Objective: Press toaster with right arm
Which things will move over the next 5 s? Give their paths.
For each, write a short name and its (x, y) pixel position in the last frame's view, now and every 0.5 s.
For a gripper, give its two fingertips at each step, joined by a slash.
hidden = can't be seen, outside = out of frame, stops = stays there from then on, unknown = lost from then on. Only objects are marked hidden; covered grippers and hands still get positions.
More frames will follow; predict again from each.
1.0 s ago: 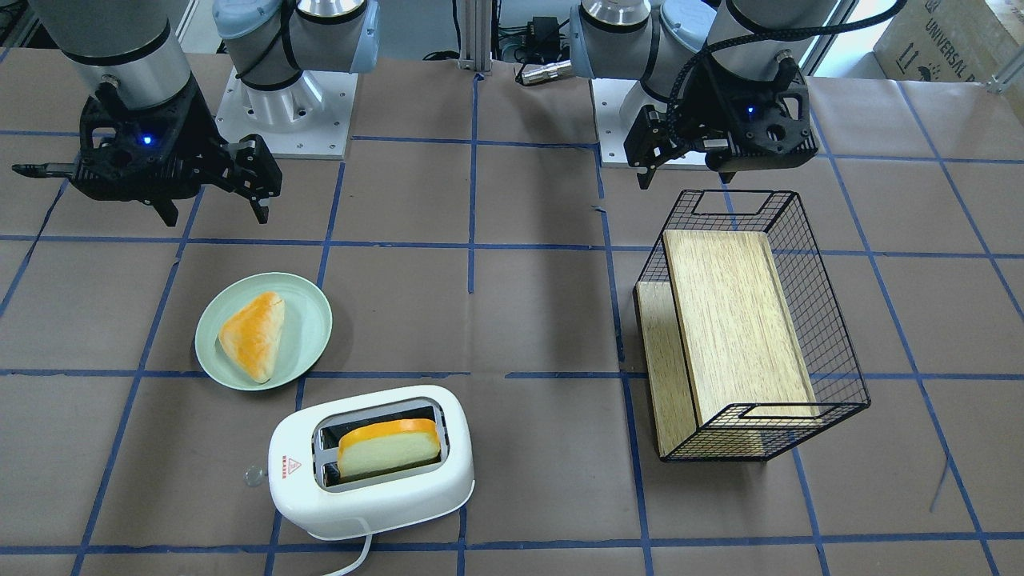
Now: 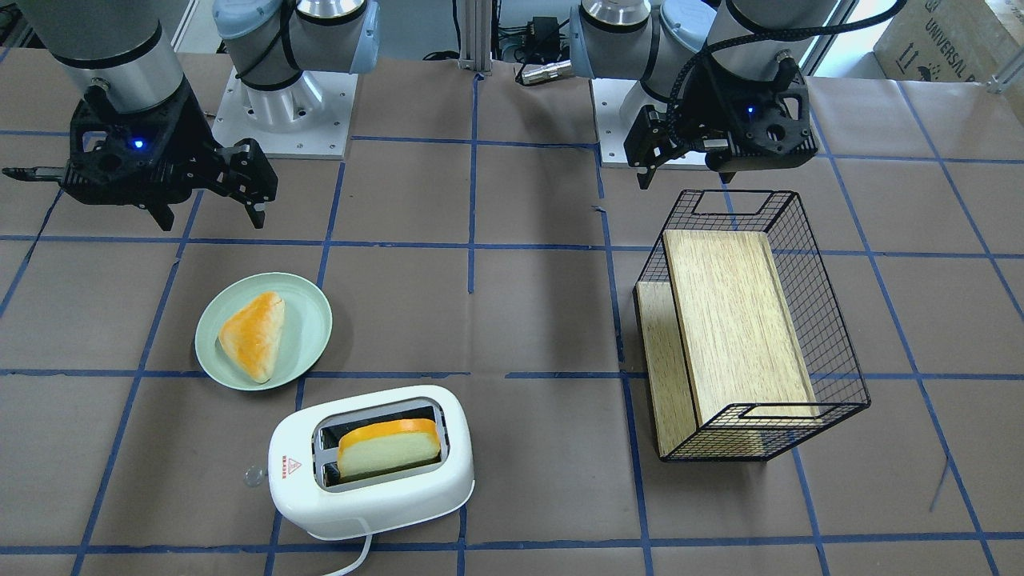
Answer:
left gripper: (166, 229)/(259, 227) (166, 282)/(238, 280) (193, 373)/(226, 375) (209, 434)/(220, 437) (211, 460)/(221, 462) (216, 480)/(225, 482) (231, 481)/(240, 483) (241, 481)/(249, 483) (246, 480)/(254, 482) stops

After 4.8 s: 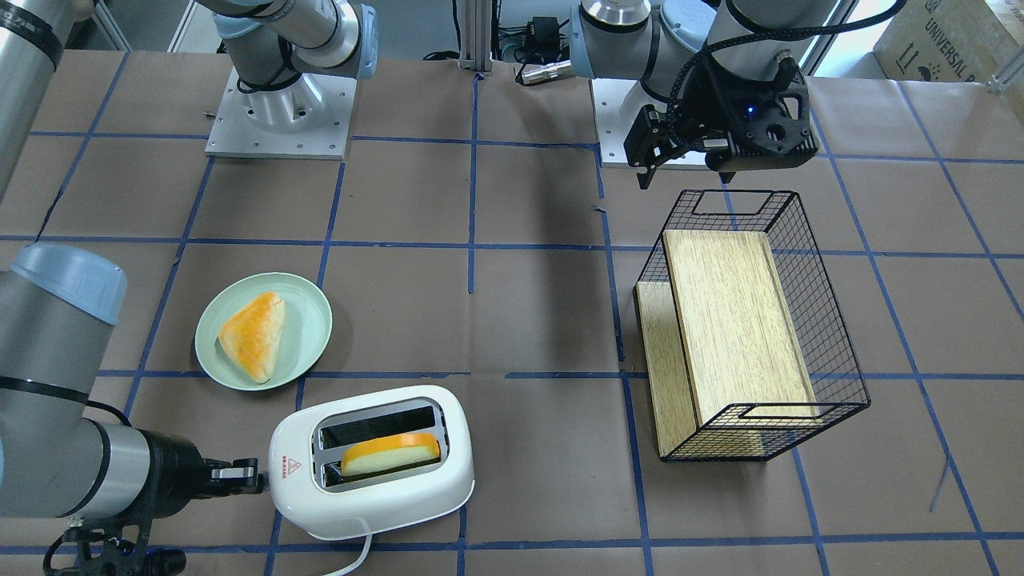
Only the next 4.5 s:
left gripper: (254, 482)/(262, 483) (248, 485)/(256, 487) (241, 489)/(249, 490) (234, 492)/(242, 494) (211, 425)/(243, 425) (186, 349)/(245, 347) (162, 274)/(246, 270) (163, 245)/(253, 238) (170, 227)/(262, 218) (177, 209)/(271, 198)

